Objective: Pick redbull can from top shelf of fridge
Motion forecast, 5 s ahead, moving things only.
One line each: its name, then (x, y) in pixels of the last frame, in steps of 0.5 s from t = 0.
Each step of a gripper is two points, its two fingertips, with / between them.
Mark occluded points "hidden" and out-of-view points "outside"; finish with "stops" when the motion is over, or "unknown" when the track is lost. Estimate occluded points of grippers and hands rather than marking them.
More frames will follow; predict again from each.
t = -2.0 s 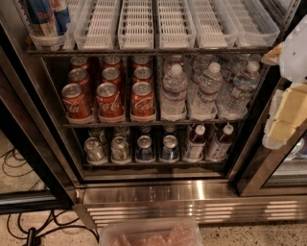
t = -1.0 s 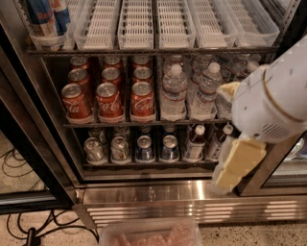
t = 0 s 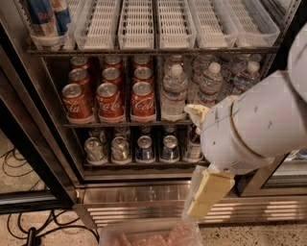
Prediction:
robot gripper: (185, 108)/(189, 220) (150, 110)/(141, 225) (117, 111)/(98, 227) (101, 112)/(84, 228) (99, 111)/(82, 228) (63, 86)/(43, 199) (44, 64)/(8, 172) (56, 51)/(0, 149) (69, 37)/(0, 130) (70, 25)/(0, 117) (71, 14)/(0, 103)

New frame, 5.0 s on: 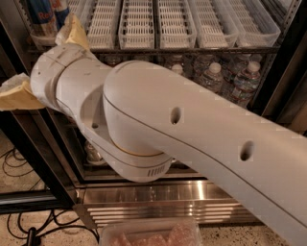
robot gripper: (71, 14)/(0, 103) (72, 14)/(0, 85) (74, 14)/(0, 80) (75, 15)/(0, 81) (73, 10)/(0, 72) (73, 2)/(0, 58) (65, 0)/(0, 45) (64, 0)/(2, 43) (63, 0)/(4, 45) (60, 0)/(7, 40) (58, 0)/(12, 33)

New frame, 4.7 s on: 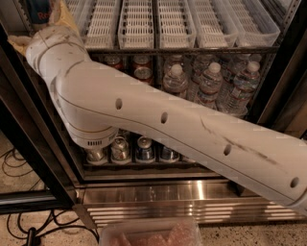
blue and silver Red Bull can: (43, 19) (42, 19) (41, 19) (40, 18) (38, 17) (37, 15) (37, 14) (37, 5) hidden hidden hidden
robot gripper: (59, 0)/(8, 38) (56, 0)/(14, 31) (50, 2)/(21, 25) (50, 2)/(21, 25) (48, 3)/(20, 25) (47, 3)/(19, 24) (47, 2)/(19, 24) (50, 0)/(21, 13) (51, 0)/(19, 5) (55, 0)/(24, 4) (69, 0)/(40, 16)

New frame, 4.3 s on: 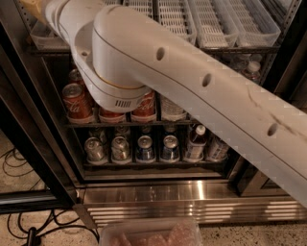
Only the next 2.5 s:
blue and silver Red Bull can: hidden hidden hidden (82, 22) (105, 51) (128, 79)
robot gripper: (51, 0)/(18, 0) (65, 0)/(35, 12) (78, 0)/(51, 24) (95, 10)/(69, 42) (119, 39)/(92, 70) (144, 69)/(114, 98)

